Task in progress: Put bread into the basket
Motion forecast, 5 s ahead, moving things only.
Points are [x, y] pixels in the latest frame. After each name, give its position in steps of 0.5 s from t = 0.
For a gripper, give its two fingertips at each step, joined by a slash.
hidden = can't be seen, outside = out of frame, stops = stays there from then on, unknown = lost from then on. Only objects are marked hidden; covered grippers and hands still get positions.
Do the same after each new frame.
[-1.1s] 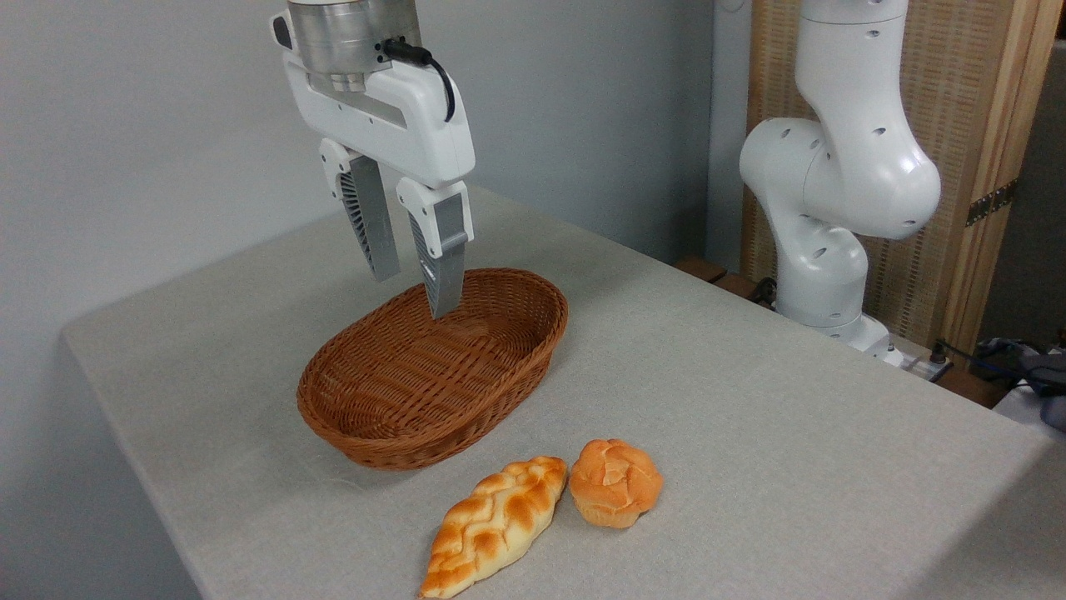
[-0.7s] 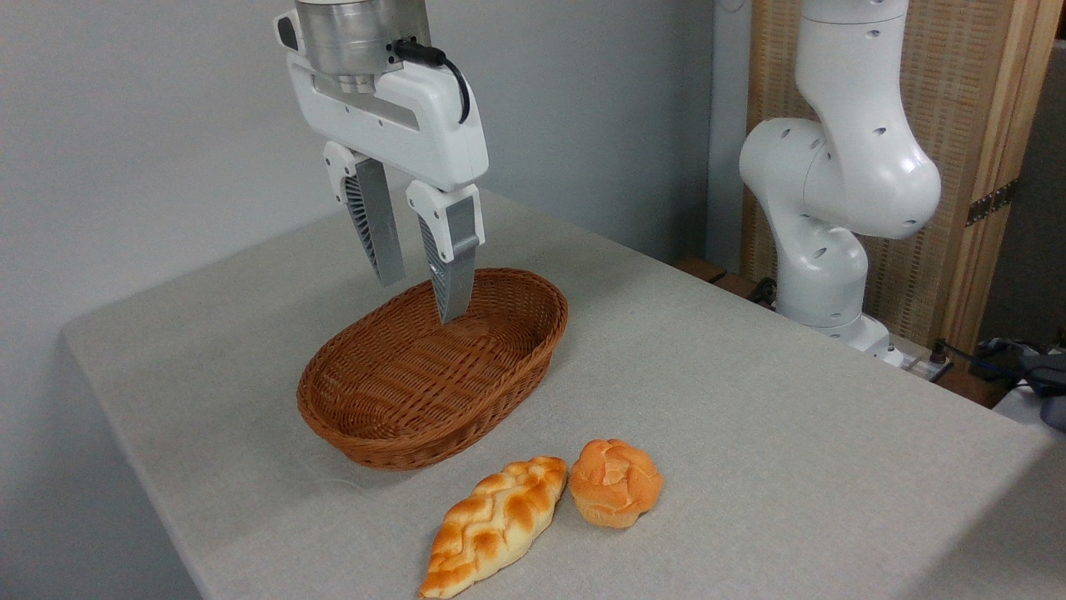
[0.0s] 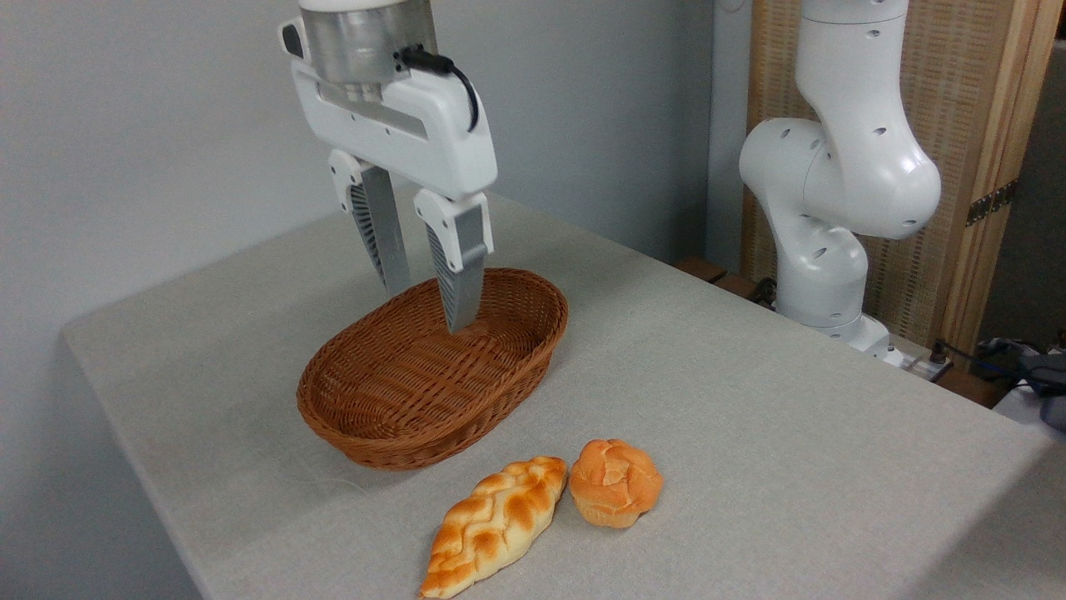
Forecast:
long braided bread: [495, 525] [495, 525] [495, 525] [495, 525] [492, 525] [488, 522] [484, 522] [481, 524] [474, 516] [432, 433] [384, 311]
white robot gripper: [398, 293]/[458, 332] [421, 413]/[495, 455] [443, 470]/[516, 512] [456, 495]/[528, 537] [465, 502]/[539, 546] [460, 507]/[530, 554] [454, 511]/[519, 558] [455, 515]/[516, 559] [449, 509]/[507, 546] [409, 427]/[460, 458] [362, 300]/[403, 335]

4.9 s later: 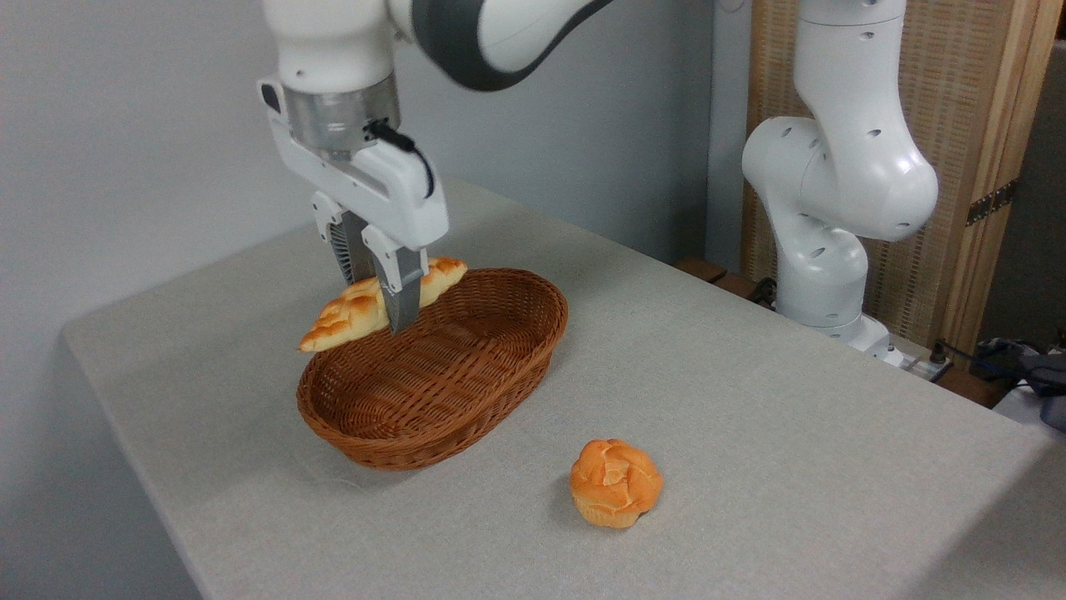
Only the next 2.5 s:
long braided bread: [381, 305] [394, 337] [406, 368] [418, 400] stops
white robot gripper: [361, 297]/[401, 332] [364, 314]/[407, 350] [367, 331]/[413, 368] [370, 348]/[418, 387] [371, 321]/[424, 358] [371, 293]/[430, 330]

